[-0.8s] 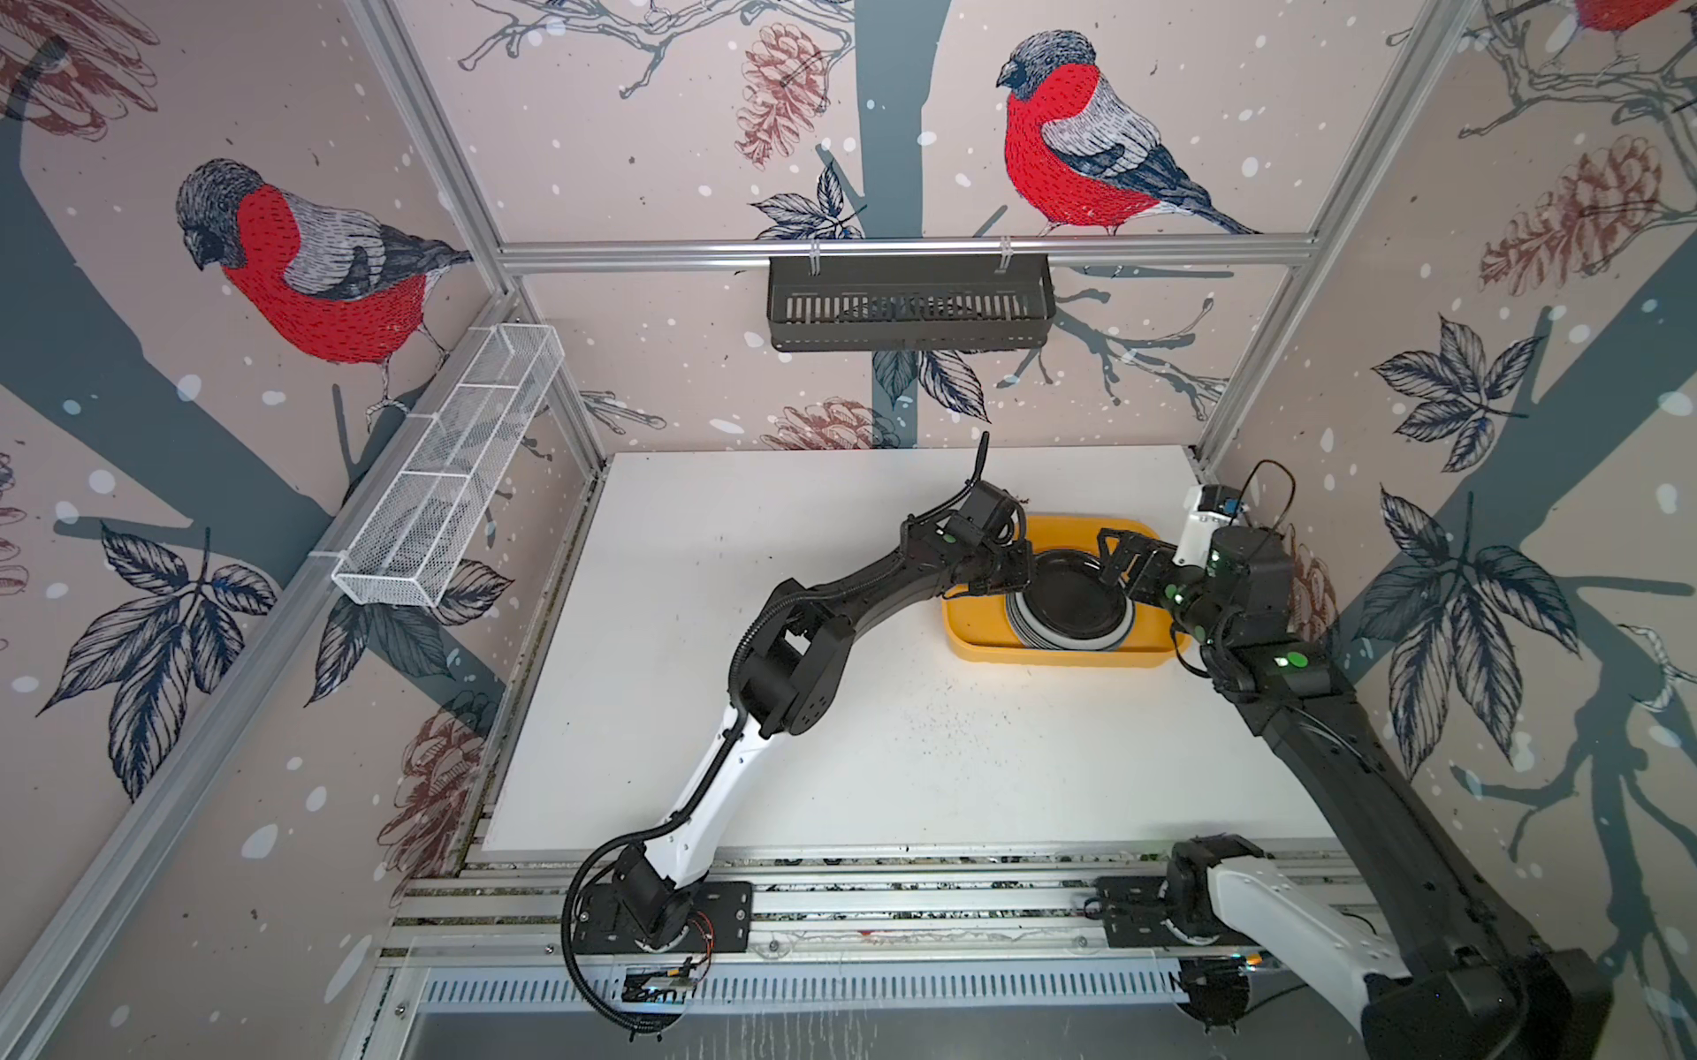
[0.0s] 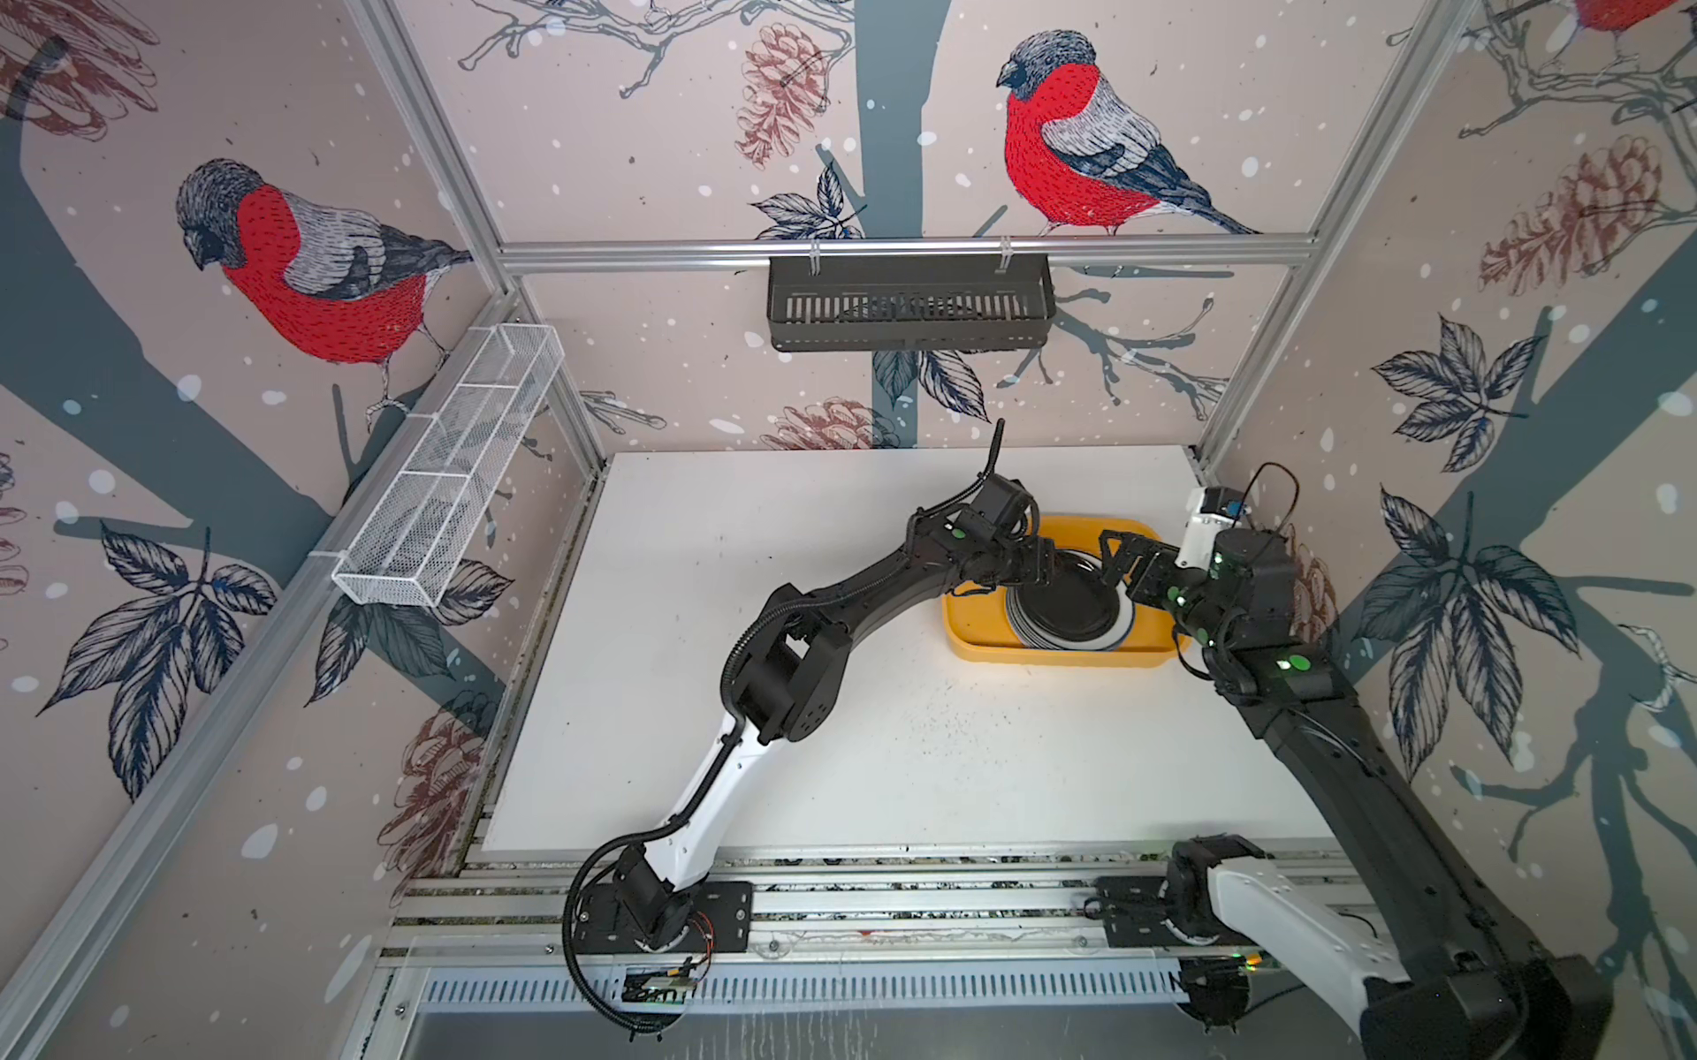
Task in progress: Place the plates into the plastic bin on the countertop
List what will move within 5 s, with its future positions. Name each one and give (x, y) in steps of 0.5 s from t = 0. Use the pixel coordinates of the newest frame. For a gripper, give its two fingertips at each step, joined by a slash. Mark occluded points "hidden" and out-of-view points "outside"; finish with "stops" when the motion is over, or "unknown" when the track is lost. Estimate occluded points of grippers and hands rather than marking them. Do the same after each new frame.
robot's left gripper: (1022, 571)/(1062, 570) (1013, 568)/(1058, 570) (968, 545)/(1021, 551) (865, 522)/(927, 529) (729, 558)/(794, 554) (666, 597)/(733, 586) (632, 626)/(697, 609) (637, 619)/(701, 605) (646, 601)/(709, 591) stops
robot's right gripper: (1104, 535)/(1167, 553) (1108, 535)/(1172, 554) (1107, 536)/(1172, 556) (1057, 552)/(1129, 562) (1058, 569)/(1133, 582) (1095, 586)/(1170, 610) (1179, 608)/(1248, 650) (1170, 607)/(1240, 643) (1150, 607)/(1222, 633) (1132, 601)/(1204, 618) (1136, 583)/(1206, 600)

